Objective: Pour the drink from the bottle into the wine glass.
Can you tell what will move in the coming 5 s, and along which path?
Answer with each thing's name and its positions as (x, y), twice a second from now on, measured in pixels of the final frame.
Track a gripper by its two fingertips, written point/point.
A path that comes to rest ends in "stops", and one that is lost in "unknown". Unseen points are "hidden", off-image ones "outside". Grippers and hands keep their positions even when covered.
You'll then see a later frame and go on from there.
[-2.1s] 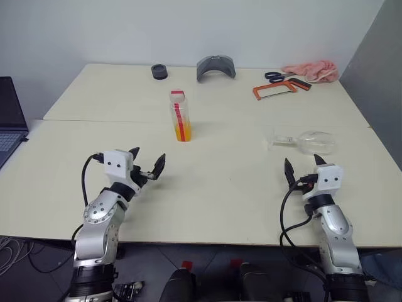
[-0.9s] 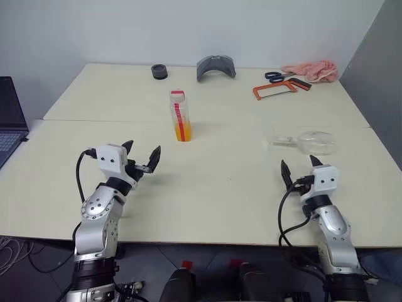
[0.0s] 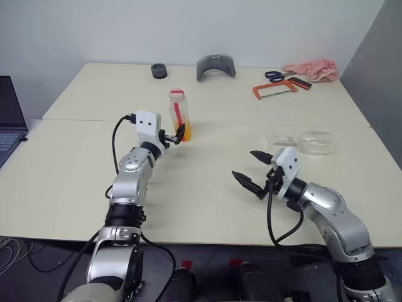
clear bottle with orange drink: (181, 118) (181, 118) (181, 118) (181, 118) (181, 118) (186, 120) (207, 138) (235, 168) (236, 170) (235, 168) (235, 165)
bottle cap with red tape: (177, 96) (177, 96) (177, 96) (177, 96) (177, 96) (183, 98) (206, 116) (238, 146) stops
left gripper: (158, 121)/(185, 123) (164, 114)/(190, 116) (168, 104)/(193, 105) (169, 100)/(194, 101) (171, 99)/(194, 99) (175, 102)/(194, 103) (204, 119)/(221, 125) (245, 146)/(252, 164) stops
right gripper: (232, 171)/(250, 152) (230, 166)/(248, 146) (228, 160)/(247, 140) (228, 158)/(247, 138) (228, 157)/(247, 138) (228, 153)/(246, 134) (232, 146)/(252, 125) (231, 141)/(252, 119) (225, 147)/(242, 128) (228, 151)/(236, 137) (227, 153)/(237, 135)

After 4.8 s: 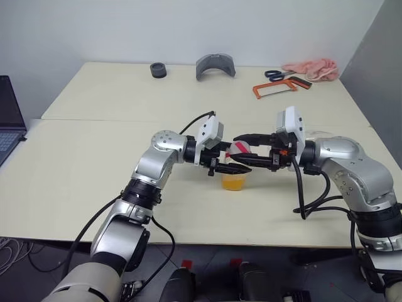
clear bottle with orange drink: (236, 169) (234, 160) (236, 158) (237, 158) (232, 160) (233, 164) (236, 161) (238, 159) (238, 159) (237, 161) (234, 164)
bottle cap with red tape: (240, 150) (238, 141) (241, 140) (242, 140) (233, 144) (232, 148) (239, 143) (242, 140) (242, 141) (238, 144) (235, 147)
left gripper: (246, 150)/(252, 170) (245, 141)/(252, 158) (246, 139)/(253, 156) (247, 139)/(254, 157) (242, 143)/(247, 161) (242, 147)/(246, 166) (246, 143)/(253, 161) (248, 140)/(256, 157) (248, 141)/(255, 159) (245, 144)/(251, 162) (242, 147)/(247, 166)
right gripper: (230, 156)/(233, 139) (223, 148)/(242, 128) (225, 143)/(251, 127) (228, 141)/(247, 130) (223, 147)/(233, 133) (223, 160)/(231, 137) (226, 150)/(249, 130) (224, 140)/(254, 125) (224, 142)/(251, 128) (225, 148)/(239, 133) (231, 159)/(240, 139)

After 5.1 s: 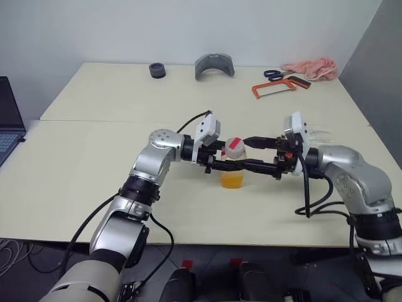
right gripper: (233, 162)/(242, 141) (225, 146)/(242, 125) (220, 149)/(237, 130) (225, 149)/(242, 130) (231, 151)/(247, 131) (237, 156)/(253, 137) (243, 162)/(257, 143) (242, 161)/(259, 139) (235, 158)/(253, 132) (229, 155)/(248, 129) (228, 153)/(248, 127)

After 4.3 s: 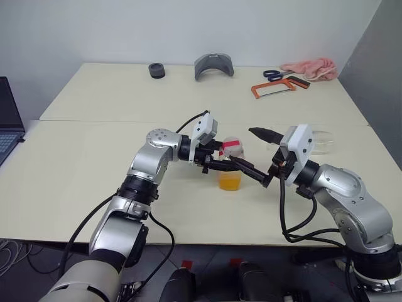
clear bottle with orange drink: (231, 166) (231, 166) (231, 166) (231, 166) (231, 166) (230, 166) (230, 166) (228, 165) (225, 163) (220, 159) (181, 133)
bottle cap with red tape: (232, 147) (232, 147) (232, 147) (232, 147) (232, 147) (231, 148) (231, 148) (250, 159) (280, 178) (303, 192) hidden
left gripper: (239, 148)/(244, 167) (239, 148)/(244, 167) (239, 148)/(244, 167) (238, 148)/(244, 167) (238, 148)/(244, 167) (238, 148)/(244, 167) (238, 149)/(244, 168) (236, 148)/(242, 167) (232, 146)/(239, 164) (226, 141)/(234, 158) (177, 117)/(192, 125)
right gripper: (229, 156)/(249, 130) (228, 154)/(248, 128) (227, 152)/(247, 126) (227, 151)/(246, 126) (225, 155)/(243, 129) (223, 158)/(238, 133) (221, 154)/(231, 135) (239, 161)/(250, 148) (269, 178)/(286, 166) (293, 192)/(317, 181) (230, 171)/(247, 152)

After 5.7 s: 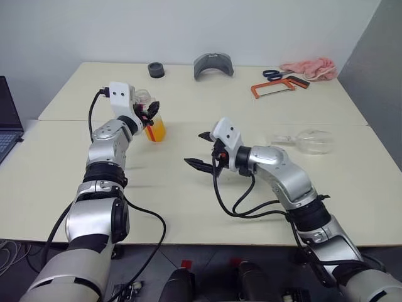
clear wine glass: (303, 142) (303, 142) (303, 142) (303, 142) (303, 142) (302, 141) (297, 135) (280, 114) (251, 124) (210, 114) (213, 122)
left gripper: (138, 100)/(158, 102) (137, 113)/(164, 116) (139, 135)/(164, 139) (168, 163)/(184, 177) (193, 165)/(203, 187) (196, 165)/(206, 187) (197, 164)/(207, 186) (194, 161)/(205, 182) (185, 159)/(198, 178) (166, 146)/(183, 163) (165, 141)/(182, 158)
right gripper: (184, 159)/(198, 135) (183, 163)/(197, 139) (202, 184)/(216, 162) (253, 156)/(272, 155) (278, 134)/(284, 135) (276, 126)/(284, 136) (279, 131)/(284, 134) (263, 125)/(271, 124) (241, 134)/(249, 132) (200, 125)/(209, 124) (196, 136)/(211, 127)

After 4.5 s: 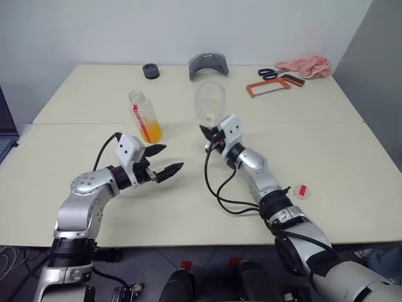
clear bottle with orange drink: (150, 116) (150, 116) (150, 116) (150, 116) (150, 116) (150, 116) (150, 116) (150, 116) (154, 116) (173, 91) (187, 91)
clear wine glass: (210, 114) (213, 122) (215, 131) stops
left gripper: (166, 146)/(183, 163) (165, 141)/(182, 158) (163, 135)/(182, 153) (163, 131)/(183, 150) (146, 143)/(169, 157) (129, 130)/(153, 138) (137, 120)/(160, 127) (140, 115)/(165, 120) (141, 111)/(160, 115) (163, 86)/(181, 92) (186, 81)/(194, 97)
right gripper: (200, 125)/(209, 124) (196, 136)/(211, 127) (193, 146)/(214, 131) (204, 152)/(222, 138) (222, 170)/(237, 151) (218, 179)/(232, 152) (215, 179)/(229, 152) (215, 177)/(229, 150) (213, 175)/(227, 147) (222, 150)/(241, 127) (231, 141)/(250, 119)

